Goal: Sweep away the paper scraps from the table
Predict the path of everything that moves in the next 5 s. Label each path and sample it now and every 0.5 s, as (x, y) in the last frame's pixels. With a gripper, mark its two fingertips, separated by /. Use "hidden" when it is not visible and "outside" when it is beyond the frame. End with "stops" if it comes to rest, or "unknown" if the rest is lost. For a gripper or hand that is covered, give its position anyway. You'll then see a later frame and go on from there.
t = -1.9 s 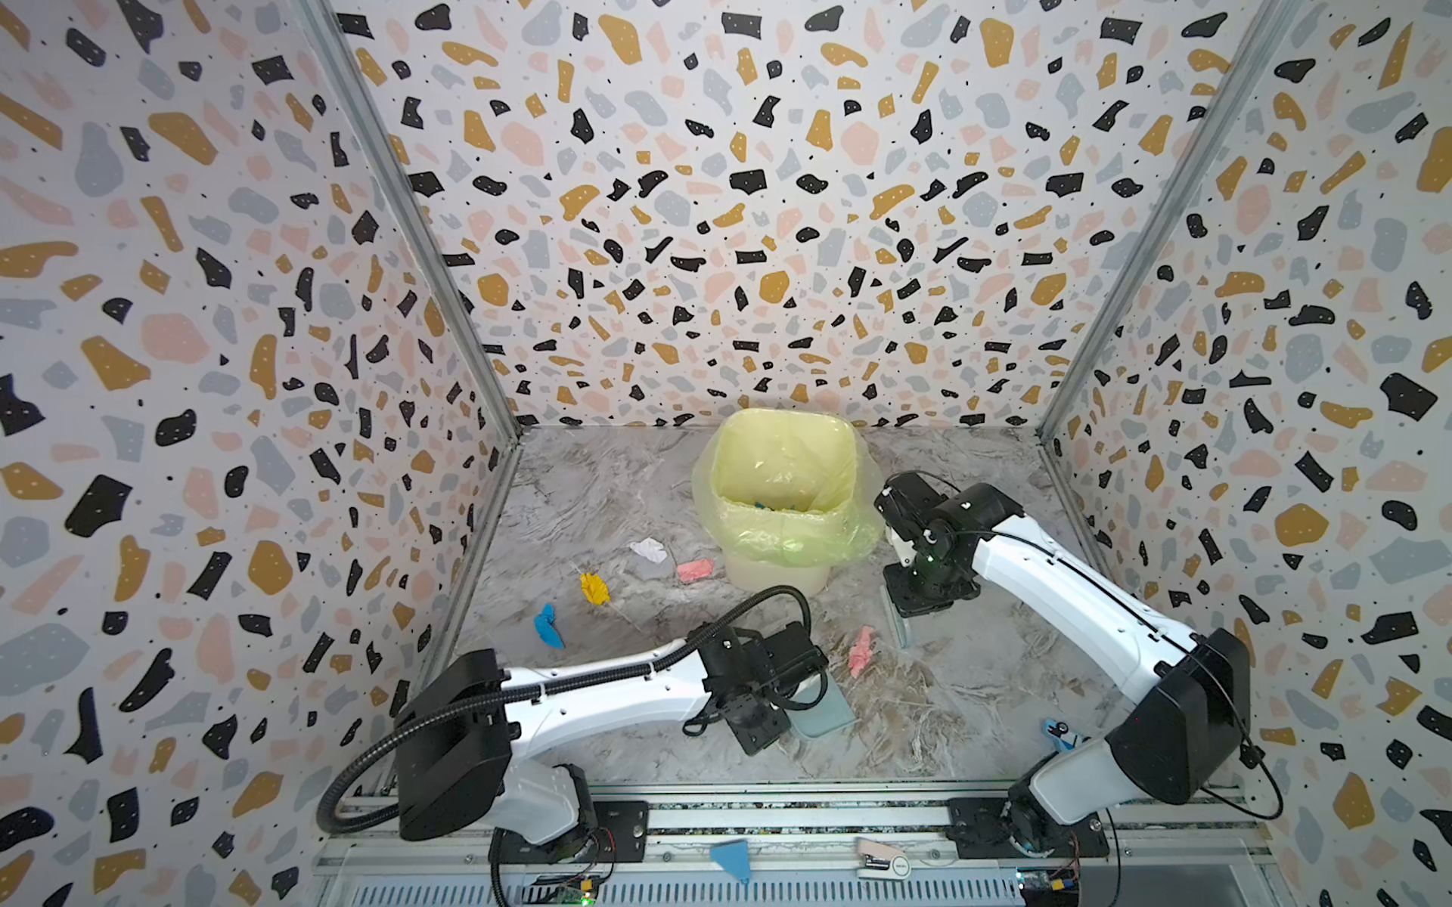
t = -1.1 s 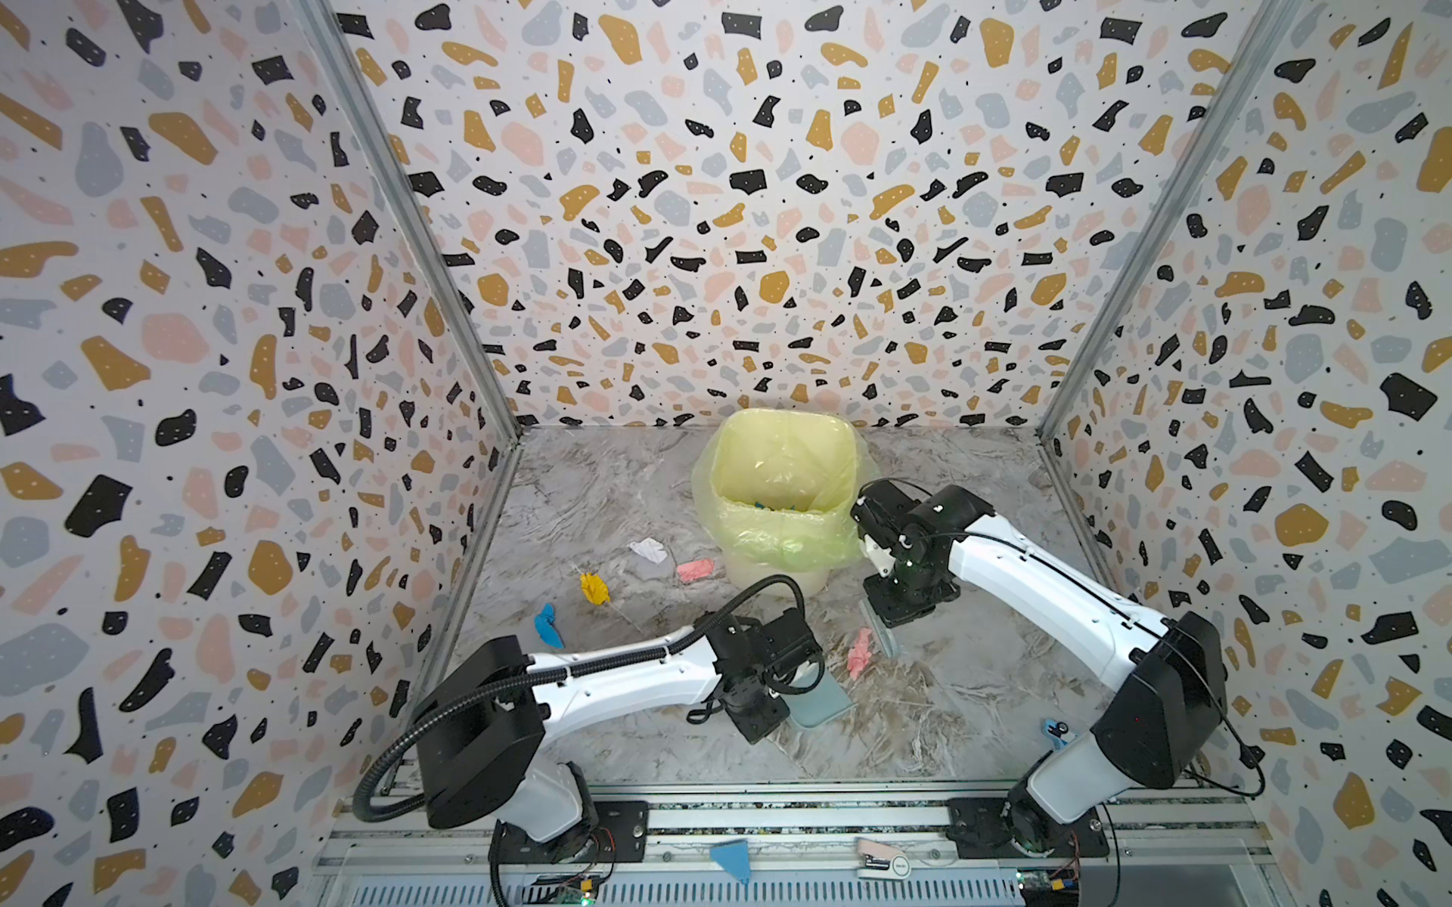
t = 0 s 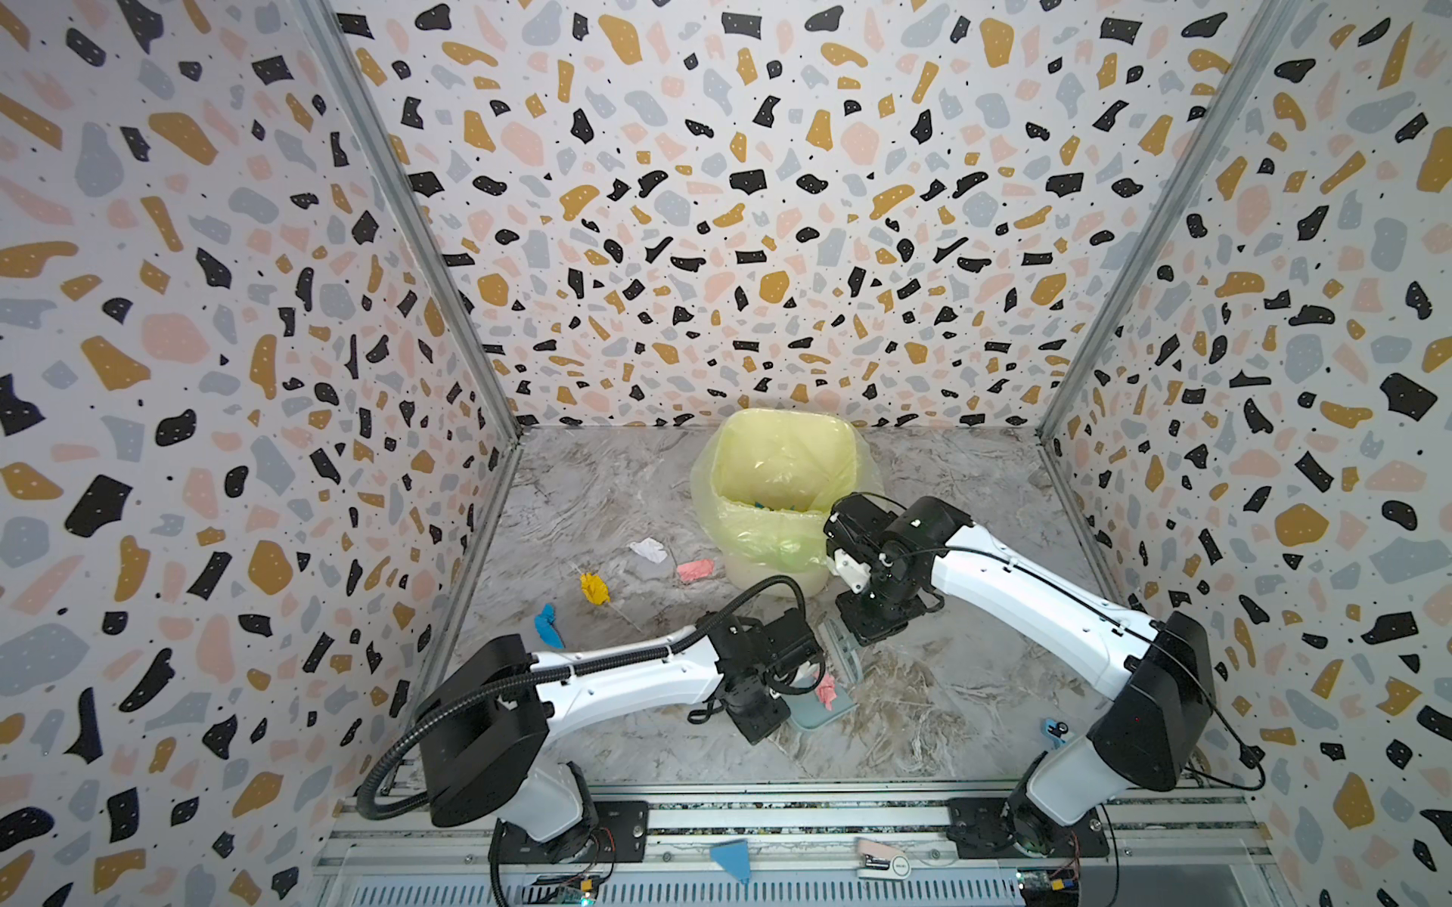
light blue dustpan: (810, 696) (808, 696) (813, 672) (819, 648) (819, 621) (782, 560) (729, 487) (725, 452) (736, 441) (744, 439) (753, 433)
light blue hand brush: (846, 653) (837, 642) (857, 634) (876, 627) (891, 626) (880, 621) (875, 628) stops
pink paper scrap: (824, 689) (810, 696) (813, 669) (816, 643) (814, 614) (777, 562) (730, 505) hidden hidden hidden hidden
robot's left gripper: (756, 713)/(763, 723) (756, 712)/(763, 722) (761, 706)/(769, 716) (767, 684)/(774, 694) (757, 657)/(766, 668) (727, 617)/(737, 627) (675, 541)/(687, 547) (675, 490)/(686, 498) (687, 456)/(696, 466) (695, 455)/(702, 466) (702, 468)/(705, 480)
robot's right gripper: (854, 637)/(858, 636) (839, 637)/(843, 636) (872, 614)/(876, 613) (910, 612)/(914, 611) (916, 624)/(919, 624) (913, 620)/(917, 620) (913, 629)/(916, 630) stops

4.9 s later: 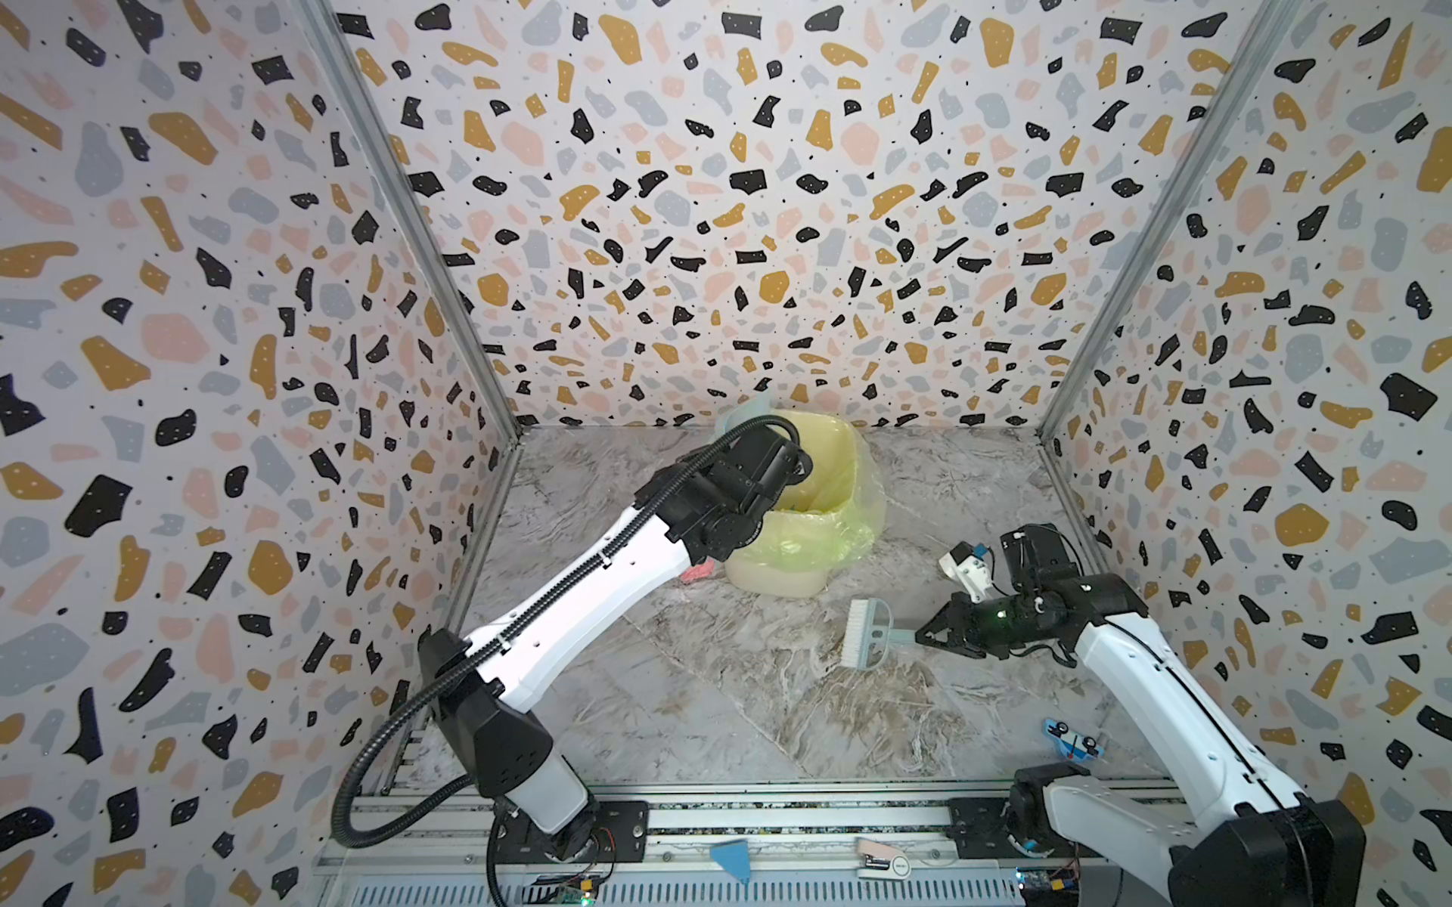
light blue dustpan: (751, 433) (762, 433) (773, 448) (768, 438) (737, 436) (674, 472) (641, 475) (647, 493) (664, 510) stops
light blue hand brush: (876, 635) (871, 644) (871, 644) (861, 650) (798, 674) (700, 676) (613, 651) hidden (638, 642) (638, 617) (638, 602)
blue paper scrap: hidden hidden (547, 626) hidden hidden hidden hidden hidden hidden hidden (619, 649)
robot's left gripper: (702, 462)/(706, 474) (712, 454)/(714, 465) (727, 465)/(726, 476) (724, 453)/(725, 465) (682, 479)/(691, 488) (632, 534)/(645, 540) (613, 541)/(626, 545) (620, 562)/(633, 566) (633, 575)/(646, 579) stops
robot's right gripper: (916, 635)/(918, 636) (913, 642)/(916, 643) (913, 644)/(916, 645) (913, 646)/(915, 647) (849, 679)/(851, 679) (730, 680)/(733, 680) (633, 644)/(635, 644) (583, 630)/(586, 631) (627, 644)/(629, 646) (662, 633)/(664, 635) (617, 611)/(619, 612)

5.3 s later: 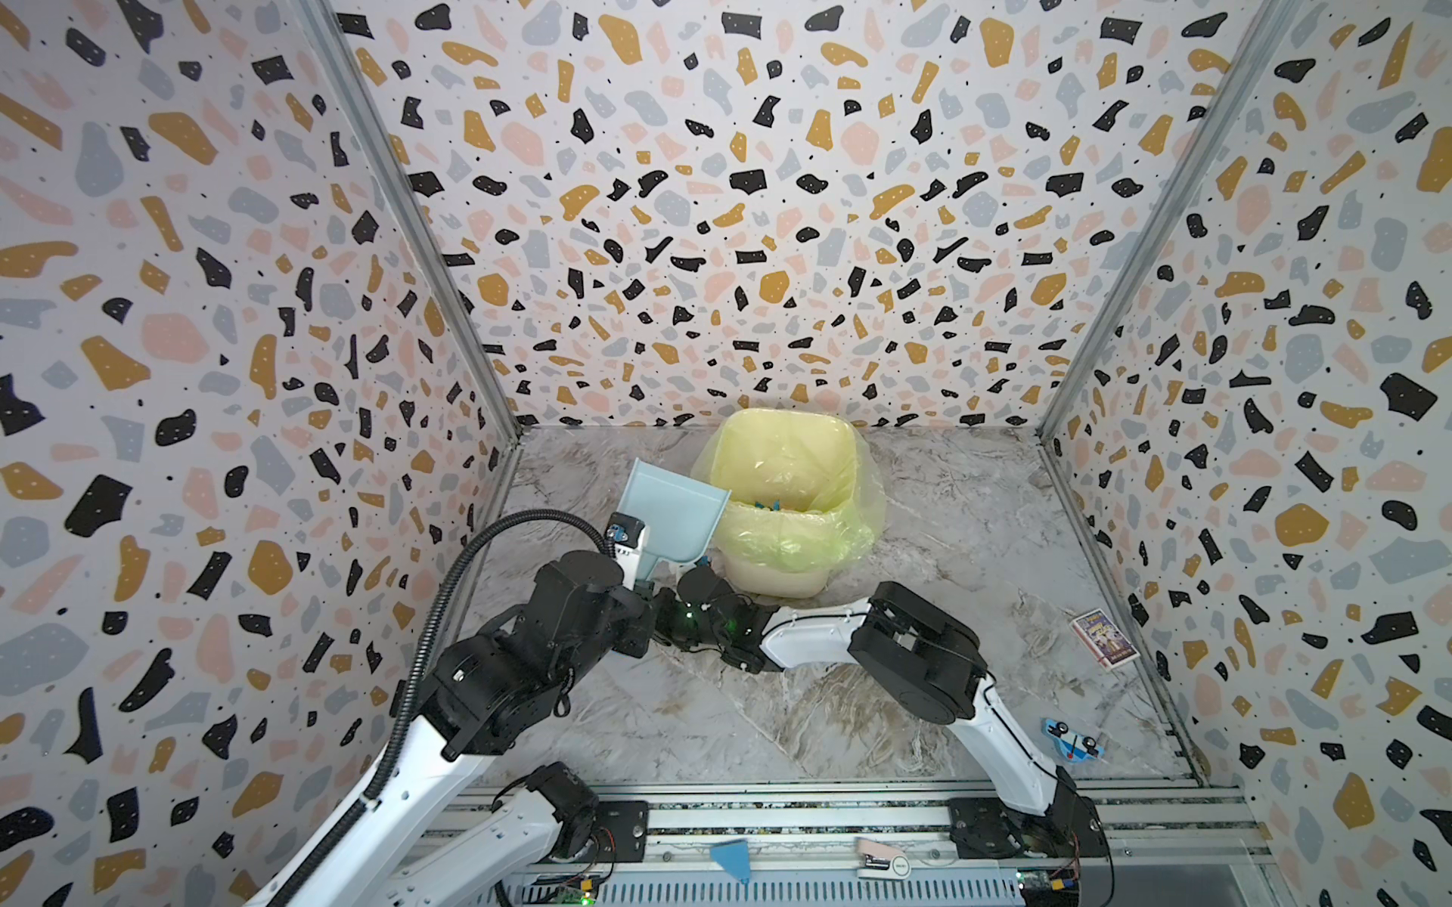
light blue dustpan: (669, 515) (672, 519) (674, 521) (680, 528) (691, 537) (697, 547) (718, 586) (743, 623) (736, 667) (730, 708) (740, 728)
light blue hand brush: (638, 603) (683, 649) (674, 629) (727, 649) (767, 651) (732, 693) (776, 671) (814, 639) (813, 638) (808, 640) (796, 643)
yellow paper scrap: hidden (692, 633) (703, 622) (744, 632) (787, 635) hidden (787, 642) (787, 642) (787, 642) (787, 642) hidden
blue paper scrap: hidden (685, 683) (689, 685) (724, 695) (743, 702) (752, 705) (776, 704) stops
robot's left gripper: (637, 582)/(649, 585) (640, 584)/(652, 588) (643, 587)/(655, 591) (647, 591)/(659, 595) (656, 598)/(668, 602) (658, 605)/(670, 609) (680, 643)/(691, 648) (698, 677)/(708, 683) (688, 720)/(698, 727) (671, 755)/(681, 764) (685, 773)/(694, 783)
robot's right gripper: (625, 609)/(627, 611) (715, 650)/(717, 652) (697, 628)/(700, 630) (757, 649)/(759, 650) (804, 649)/(807, 650) (762, 685)/(765, 684) (805, 666)/(809, 665) (838, 635)/(842, 635) (840, 640)/(843, 638) (816, 627)/(819, 624) (810, 617)/(813, 614)

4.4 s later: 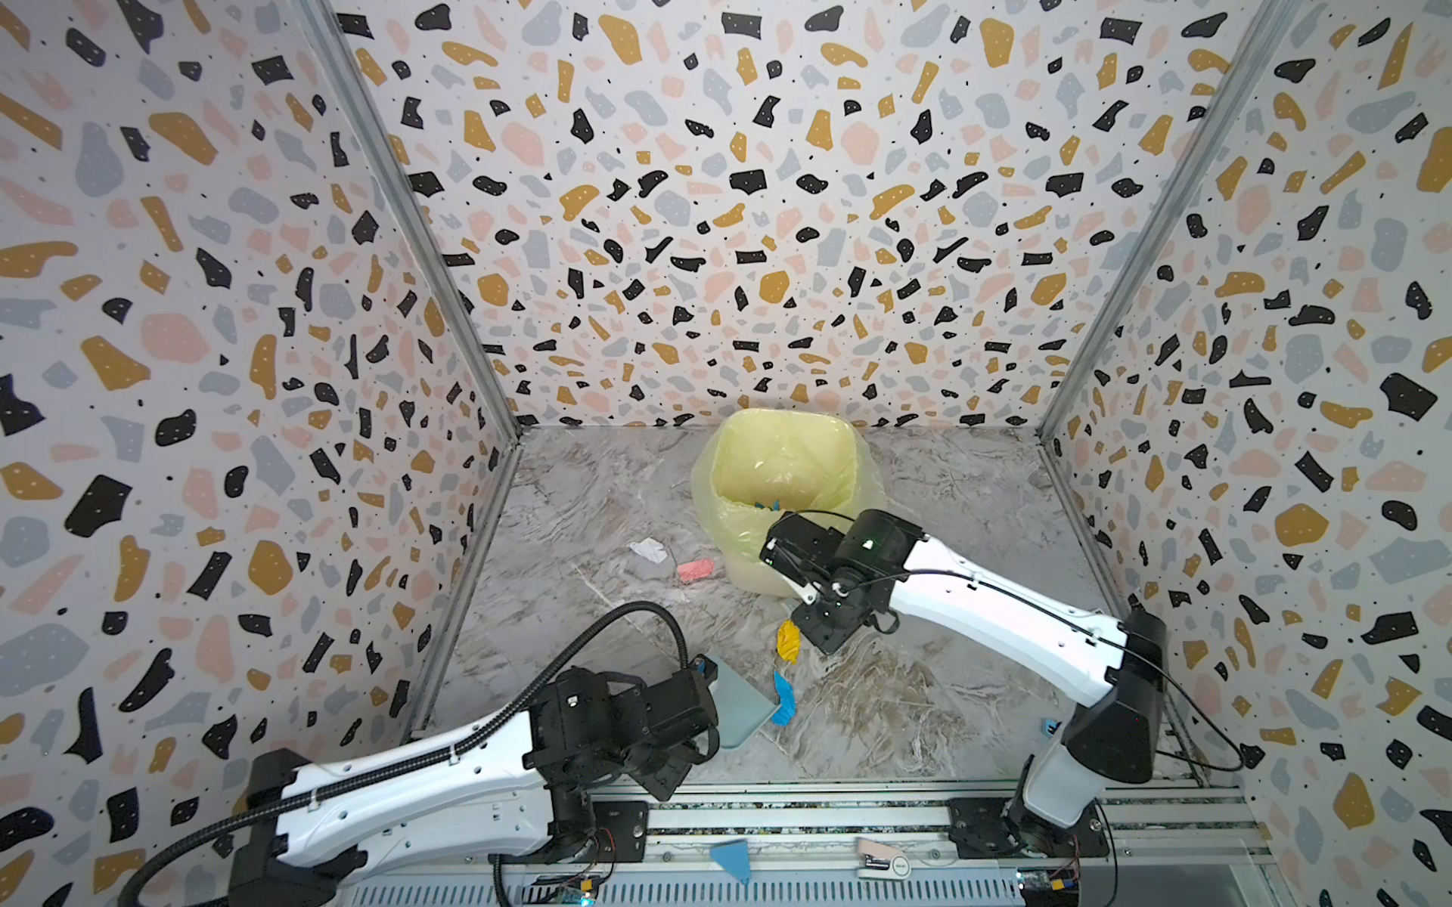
light blue dustpan: (728, 705) (738, 726) (749, 746) (751, 747) (753, 746) (751, 746) (749, 746) (749, 746) (749, 746) (746, 746) (755, 716)
light blue hand brush: (810, 639) (797, 643) (785, 646) (779, 662) (771, 683) (766, 691) (755, 701) (769, 676) (753, 705) (758, 703) (795, 666)
yellow paper scrap: (787, 642) hidden hidden hidden (767, 689) hidden hidden hidden hidden hidden hidden
blue paper scrap: (780, 698) (780, 698) (780, 698) (782, 704) (785, 712) (790, 717) (769, 746) (769, 746) (769, 746) (767, 746) (770, 715)
robot's left gripper: (670, 751)/(680, 760) (681, 772)/(690, 782) (695, 778)/(703, 788) (698, 781)/(708, 791) (698, 783)/(707, 792) (700, 783)/(709, 792) (700, 784)/(709, 792) (702, 784)/(711, 792) (701, 785)/(710, 793) (702, 785)/(711, 793) (710, 769)/(719, 777)
robot's right gripper: (821, 626)/(824, 623) (810, 618)/(813, 615) (805, 623)/(808, 619) (802, 637)/(805, 633) (788, 662)/(791, 658) (784, 676)/(786, 673) (770, 702)/(773, 699) (786, 671)/(789, 667) (765, 706)/(768, 702) (774, 699)/(777, 696) (811, 660)/(815, 657)

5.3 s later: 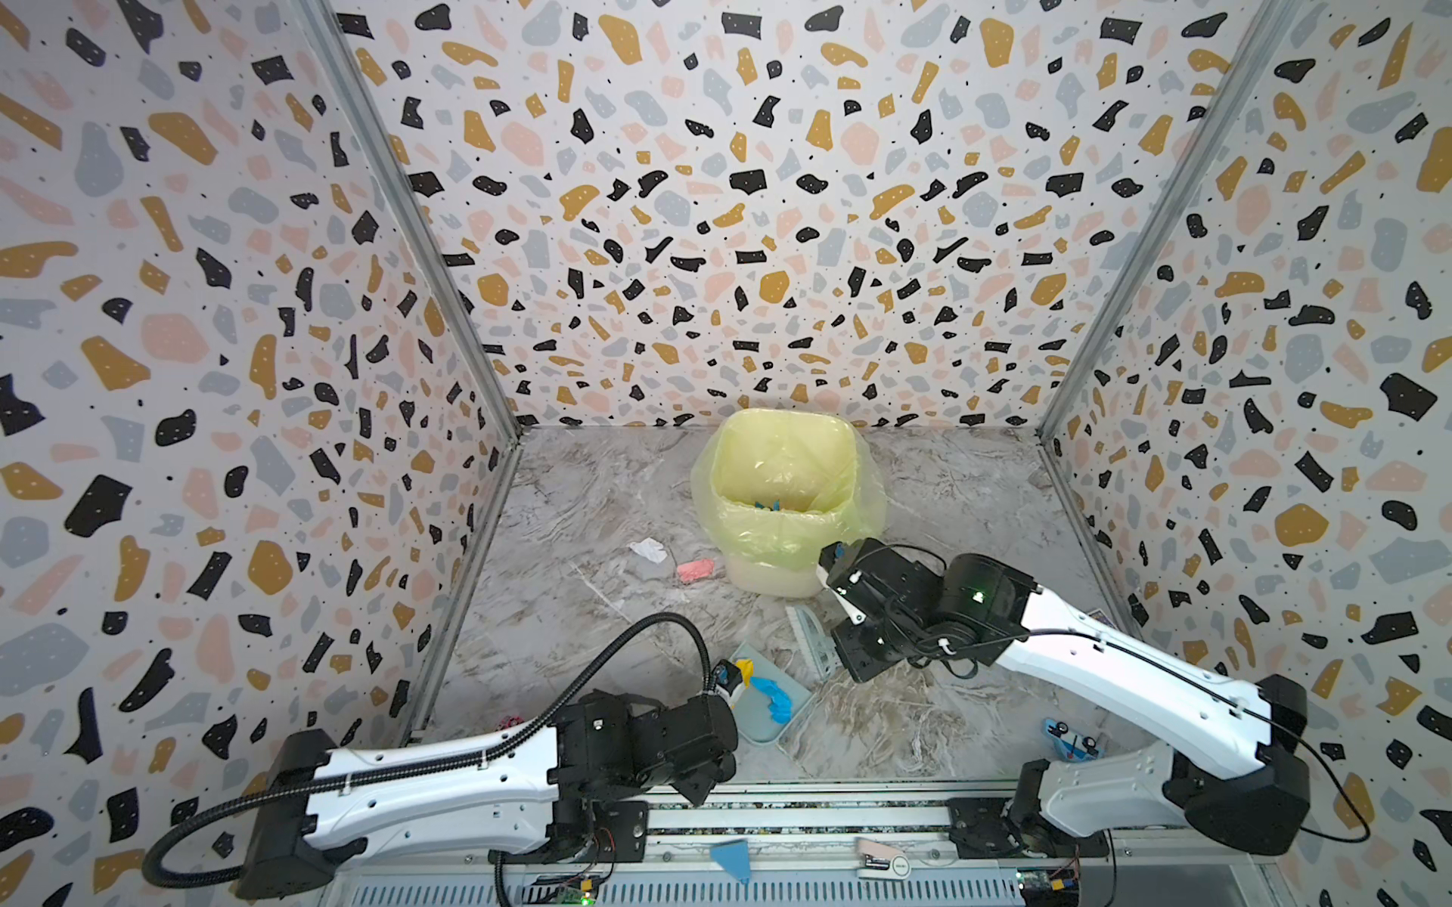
light blue dustpan: (760, 698) (747, 628) (718, 566) (695, 501) (711, 463) (742, 452) (754, 451) (769, 450) (787, 444) (793, 434) (795, 422)
light blue hand brush: (817, 644) (853, 644) (853, 649) (852, 652) (856, 653) (858, 659) (858, 667) (860, 676) (860, 679) (857, 672) (847, 670)
yellow paper scrap: (744, 671) (719, 606) (700, 565) (686, 520) (705, 483) (743, 472) (746, 467) hidden hidden hidden (801, 499)
blue paper scrap: (771, 696) (758, 628) (730, 571) (707, 511) (725, 473) (757, 461) (760, 456) hidden hidden hidden hidden
robot's left gripper: (709, 746)/(719, 754) (695, 688)/(706, 695) (673, 641)/(686, 648) (655, 564)/(669, 570) (681, 501)/(693, 507) (695, 482)/(705, 490) (701, 459)/(709, 469) (718, 462)/(723, 474) (741, 463)/(741, 475) (741, 453)/(742, 465) (749, 458)/(755, 470)
robot's right gripper: (838, 648)/(842, 646) (884, 655)/(887, 655) (892, 667)/(895, 667) stops

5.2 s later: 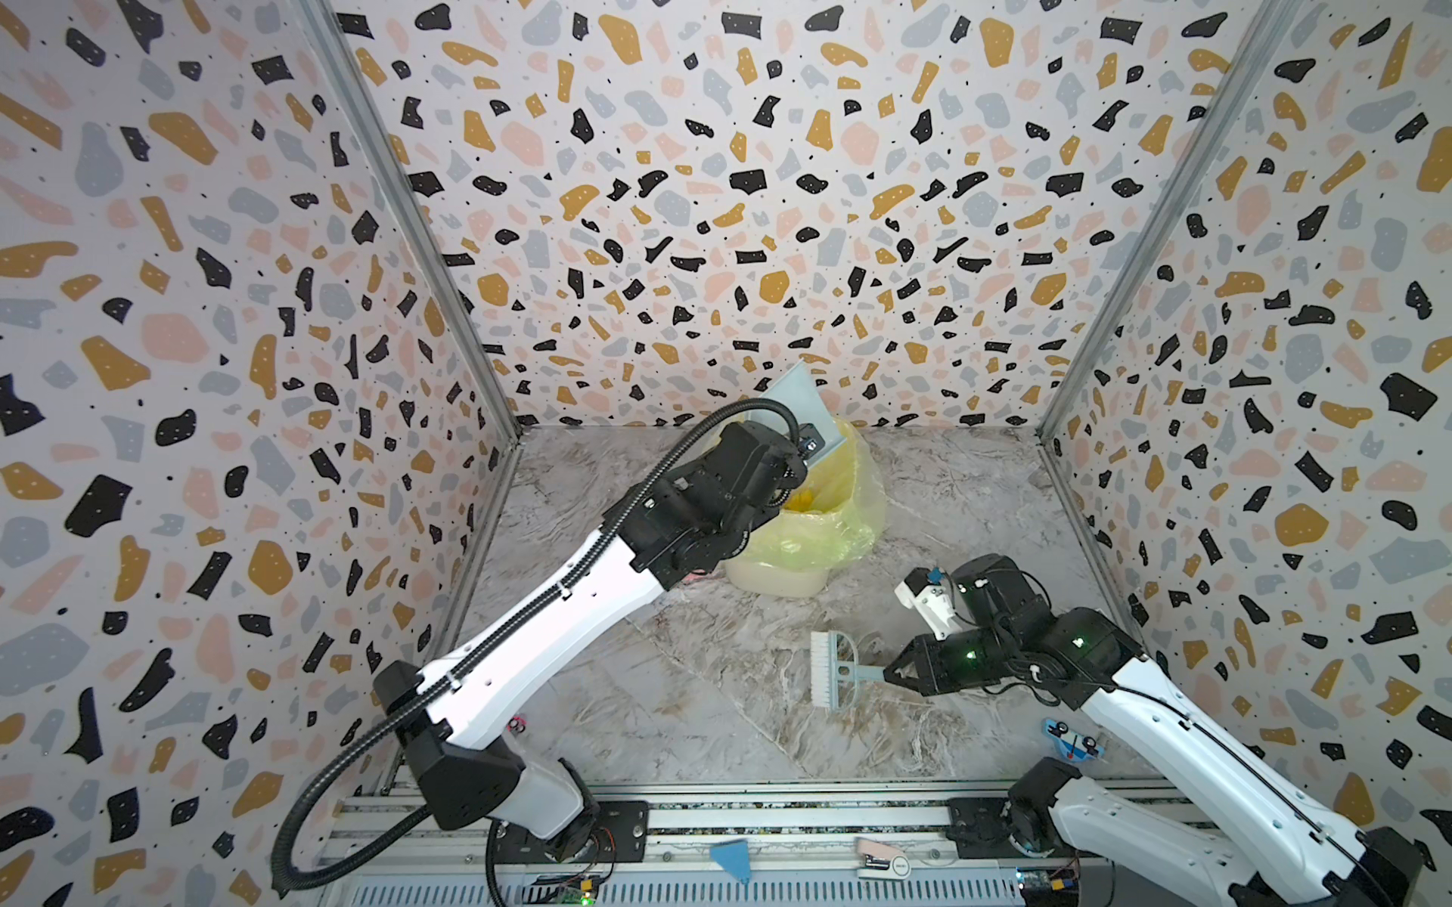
light blue dustpan: (796, 417) (708, 456) (619, 482) (567, 491) (571, 496) (579, 497) (584, 497) (588, 497) (589, 499) (587, 498) (573, 489)
light blue hand brush: (842, 671) (792, 676) (714, 613) hidden (635, 540) hidden hidden hidden hidden hidden hidden
white paper scrap: hidden hidden (649, 549) (649, 549) hidden hidden hidden (662, 628) hidden hidden hidden
robot's left gripper: (736, 461)/(744, 472) (668, 516)/(680, 521) (593, 551)/(607, 552) (564, 559)/(577, 558) (567, 564)/(580, 563) (572, 562)/(585, 561) (577, 561)/(590, 561) (579, 561)/(592, 560) (579, 563)/(592, 562) (576, 563)/(589, 562) (556, 545)/(570, 543)
robot's right gripper: (882, 674)/(885, 673) (823, 678)/(826, 676) (732, 619)/(735, 615) (682, 567)/(683, 563) (649, 547)/(649, 544) (671, 574)/(671, 570) (671, 612)/(671, 608) (695, 563)/(695, 560) (688, 613)/(688, 609) (689, 632)/(690, 627) (673, 614)/(673, 611)

